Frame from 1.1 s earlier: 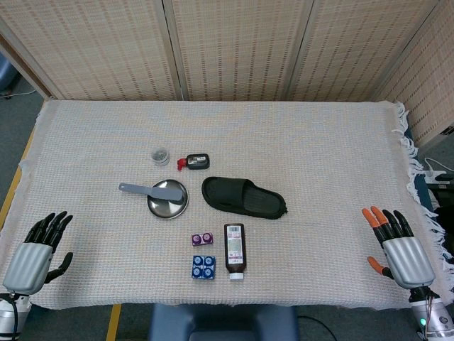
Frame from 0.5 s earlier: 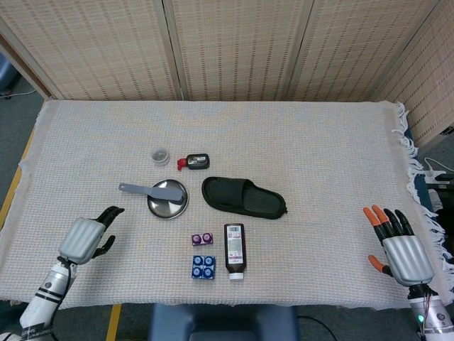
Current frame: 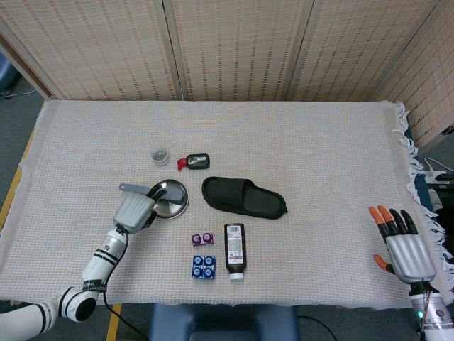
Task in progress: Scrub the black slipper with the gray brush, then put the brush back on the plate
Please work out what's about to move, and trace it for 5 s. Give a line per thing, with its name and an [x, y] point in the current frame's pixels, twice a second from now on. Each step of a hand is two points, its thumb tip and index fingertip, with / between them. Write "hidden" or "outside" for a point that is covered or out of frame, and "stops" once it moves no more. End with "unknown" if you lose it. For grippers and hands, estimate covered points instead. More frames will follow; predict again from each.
gray brush: [151, 191] [151, 191] [151, 191] [152, 190] [160, 187] [174, 187] [194, 191] [204, 191] [206, 191] [206, 192] [201, 188]
left robot hand: [155, 212]/[166, 191] [165, 205]/[173, 186] [164, 201]/[170, 185] [165, 199]/[171, 183] [173, 196]/[179, 179] [187, 196]/[193, 180] [207, 199]/[213, 185] [216, 200]/[222, 186] [218, 201]/[224, 187] [218, 202]/[224, 188] [213, 199]/[219, 183]
right robot hand: [375, 256]/[370, 208] [379, 256]/[374, 208] [379, 257]/[375, 209] [368, 251]/[361, 206] [323, 225]/[308, 194] [284, 221]/[265, 198] [279, 223]/[261, 200] stops

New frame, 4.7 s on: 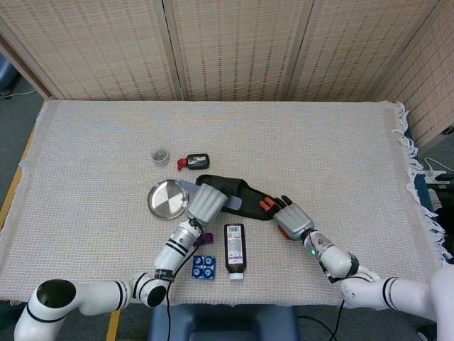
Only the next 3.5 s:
gray brush: [210, 194] [195, 184] [168, 187] [144, 191] [144, 196] [148, 195] stops
left robot hand: [222, 204]/[228, 190] [207, 195]/[212, 178] [181, 197]/[187, 181] [159, 199]/[164, 183] [159, 204]/[165, 188] [163, 206]/[169, 187] [158, 210]/[169, 184] [86, 250]/[85, 212]
right robot hand: [279, 227]/[260, 202] [280, 227]/[261, 203] [282, 220]/[262, 194] [284, 215]/[264, 186] [286, 214]/[266, 186] [286, 216]/[266, 187] [300, 224]/[281, 186] [379, 255]/[371, 211]

